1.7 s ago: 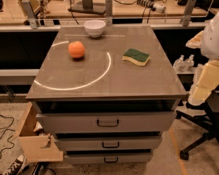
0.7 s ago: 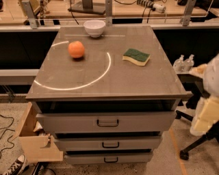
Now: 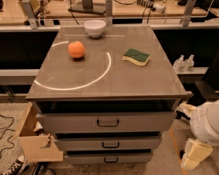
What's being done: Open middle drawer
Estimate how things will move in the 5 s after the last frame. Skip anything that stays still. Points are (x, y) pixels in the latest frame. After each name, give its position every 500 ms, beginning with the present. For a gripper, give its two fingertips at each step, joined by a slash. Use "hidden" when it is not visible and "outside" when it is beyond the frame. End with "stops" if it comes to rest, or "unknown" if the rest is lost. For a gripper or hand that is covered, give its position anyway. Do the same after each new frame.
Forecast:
robot gripper: (180, 105)/(184, 167) (175, 114)/(179, 171) (169, 123)/(174, 174) (162, 135)/(167, 174) (155, 147)/(160, 174) (149, 148)/(154, 174) (148, 147)/(153, 174) (143, 144)/(147, 174) (137, 144)/(142, 174) (130, 144)/(136, 174) (124, 144)/(131, 174)

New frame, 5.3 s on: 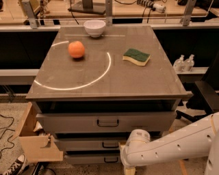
gray drawer with black handle: (108, 142) (108, 142) (108, 142) (108, 142) (108, 143) (108, 145) (108, 147) stops
robot gripper: (120, 144)/(127, 174) (115, 143)/(123, 174) (112, 143)/(120, 173) (109, 144)/(118, 172) (108, 145)/(115, 170) (110, 149)/(114, 165) (111, 153)/(113, 160) stops

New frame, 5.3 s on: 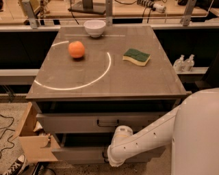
robot gripper: (111, 153)/(113, 160) (111, 154)/(114, 161) (111, 154)/(114, 161) (111, 154)/(114, 161) (111, 155)/(114, 162) (111, 155)/(114, 162) (111, 155)/(114, 162) (111, 156)/(114, 163) (111, 158)/(113, 164) stops

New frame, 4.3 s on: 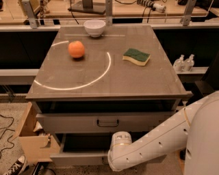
robot gripper: (111, 158)/(113, 164) (111, 159)/(113, 164) (111, 159)/(113, 165) (111, 161)/(113, 167) (111, 161)/(113, 167) (111, 161)/(113, 167) (111, 159)/(113, 165) (110, 155)/(112, 161) (115, 150)/(116, 156) (123, 147)/(125, 153) (137, 145)/(138, 151)

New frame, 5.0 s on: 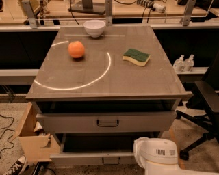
gray drawer with black handle: (108, 150) (108, 150) (108, 150) (108, 150) (108, 150) (108, 150) (108, 150) (108, 151) (108, 152) (108, 154) (109, 157)
robot gripper: (137, 145)/(138, 151) (136, 144)/(137, 150) (134, 142)/(136, 148) (133, 140)/(134, 146) (132, 140)/(133, 146) (131, 139)/(132, 145) (130, 140)/(132, 146) (130, 142)/(132, 148) (130, 146)/(132, 152) (131, 150)/(132, 156) (133, 156)/(134, 161)

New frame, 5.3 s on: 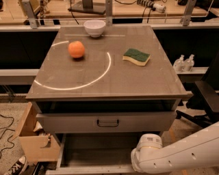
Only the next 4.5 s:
gray drawer with black handle: (109, 159) (109, 161) (109, 163) (109, 164) (109, 164) (109, 164) (109, 164) (109, 164) (109, 166) (109, 167)
robot gripper: (134, 160)/(135, 165) (133, 159)/(134, 164) (132, 158)/(133, 164) (130, 156)/(131, 162) (126, 151)/(128, 157) (127, 154)/(128, 160) (128, 160)/(129, 165) (128, 167)/(130, 171) (129, 171)/(130, 173) (129, 174)/(130, 174)

